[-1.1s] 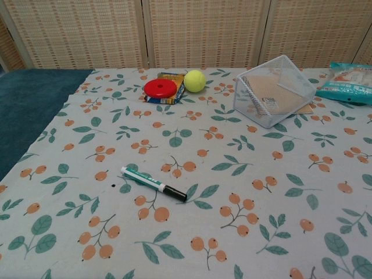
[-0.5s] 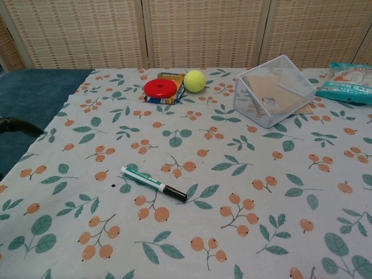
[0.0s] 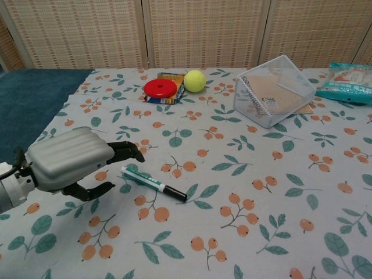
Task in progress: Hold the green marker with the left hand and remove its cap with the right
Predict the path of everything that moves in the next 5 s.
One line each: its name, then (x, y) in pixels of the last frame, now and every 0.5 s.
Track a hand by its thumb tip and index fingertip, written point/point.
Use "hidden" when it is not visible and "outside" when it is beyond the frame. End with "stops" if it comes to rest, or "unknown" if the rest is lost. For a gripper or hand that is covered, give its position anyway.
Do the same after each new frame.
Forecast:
green marker: (146, 180) (145, 181) (140, 185) (136, 183) (143, 164) (166, 162) (196, 162) (204, 165) (203, 166) (202, 167) (205, 169)
black marker cap: (175, 194) (174, 194) (171, 193) (171, 186) (181, 162) (208, 157) (240, 159) (249, 161) (249, 163) (250, 163) (254, 164)
left robot hand: (113, 185)/(143, 160) (129, 187)/(149, 173) (127, 188)/(141, 180) (124, 186)/(136, 177) (130, 171)/(142, 160) (153, 171)/(163, 159) (181, 171)/(191, 158) (189, 174)/(199, 161) (188, 173)/(198, 161) (188, 176)/(198, 163) (190, 178)/(201, 164)
right robot hand: outside outside outside outside outside (344, 146)/(315, 104) (282, 166)/(254, 132) (266, 173)/(245, 148) (262, 175)/(244, 156) (263, 172)/(248, 156) (262, 168)/(249, 156)

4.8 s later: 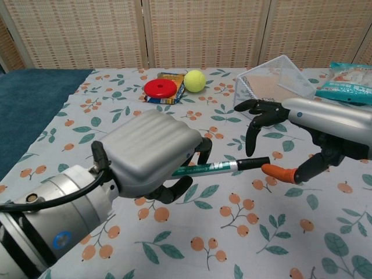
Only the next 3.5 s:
green marker: (205, 169) (206, 167) (205, 164) (203, 163) (197, 160) (175, 166) (167, 179) (176, 183)
black marker cap: (253, 163) (254, 164) (253, 159) (254, 153) (264, 148) (279, 157) (279, 171) (273, 169)
left robot hand: (190, 178)/(201, 165) (190, 176)/(201, 163) (190, 174)/(200, 160) (189, 173)/(199, 159) (180, 169)/(191, 156) (159, 174)/(169, 162) (151, 184)/(165, 170) (151, 181)/(179, 151)
right robot hand: (263, 168)/(249, 155) (258, 169)/(248, 158) (258, 164)/(249, 153) (260, 157)/(253, 147) (270, 152)/(263, 142) (285, 161)/(279, 152) (288, 174)/(278, 159) (296, 171)/(273, 127)

